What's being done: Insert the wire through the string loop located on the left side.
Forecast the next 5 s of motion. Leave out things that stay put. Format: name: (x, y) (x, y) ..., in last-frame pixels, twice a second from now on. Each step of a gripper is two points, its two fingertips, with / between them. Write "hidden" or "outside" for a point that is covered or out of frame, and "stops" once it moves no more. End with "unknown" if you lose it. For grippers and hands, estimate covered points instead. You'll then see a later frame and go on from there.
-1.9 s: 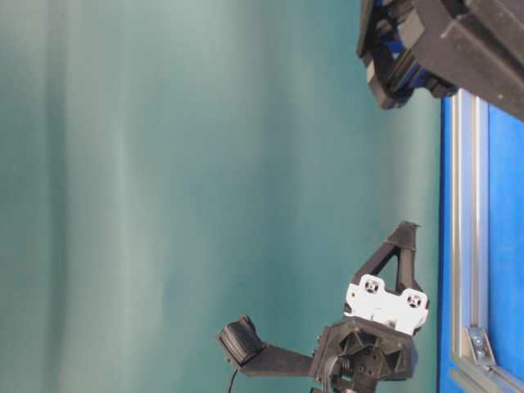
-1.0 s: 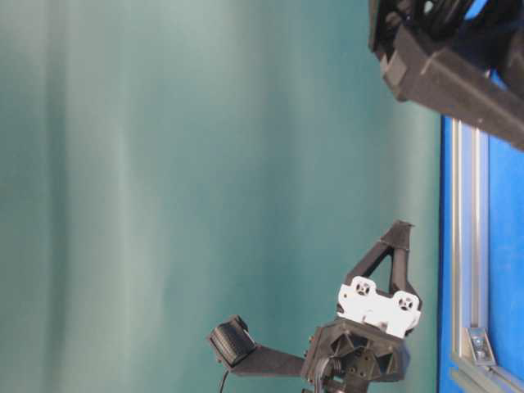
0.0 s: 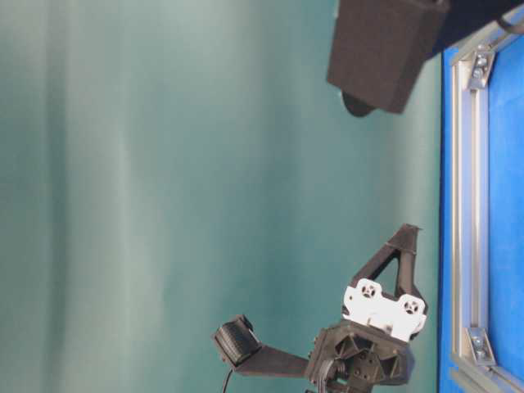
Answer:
left gripper: (413, 225)/(411, 225) (421, 233)/(419, 233) (422, 233)/(420, 233) (422, 233)/(420, 233) (422, 233)/(420, 233) (422, 233)/(420, 233) (423, 234)/(421, 234) (423, 236)/(421, 236) (423, 237)/(421, 237) (423, 238)/(421, 238) (425, 241)/(423, 241)

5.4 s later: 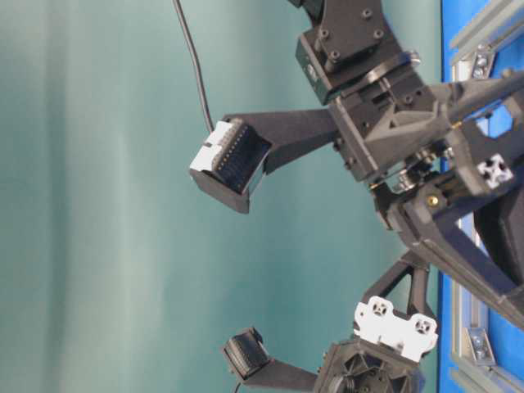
left gripper: (427, 242)/(425, 242) (427, 242)/(425, 242) (427, 243)/(426, 243) (427, 243)/(426, 243) (427, 243)/(426, 243) (425, 252)/(423, 252) (431, 319)/(429, 319) outside outside outside outside

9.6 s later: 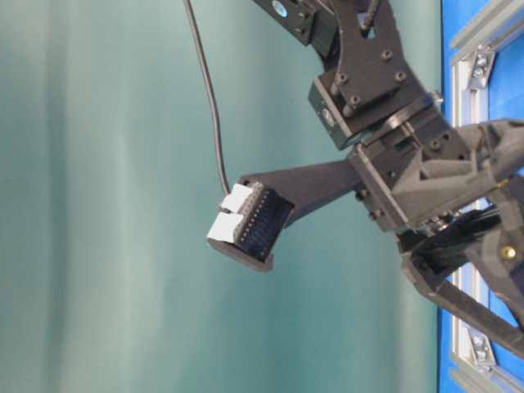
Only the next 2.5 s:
right gripper: outside outside outside (352, 368)/(342, 374) (342, 367)/(333, 374) (339, 365)/(330, 372)

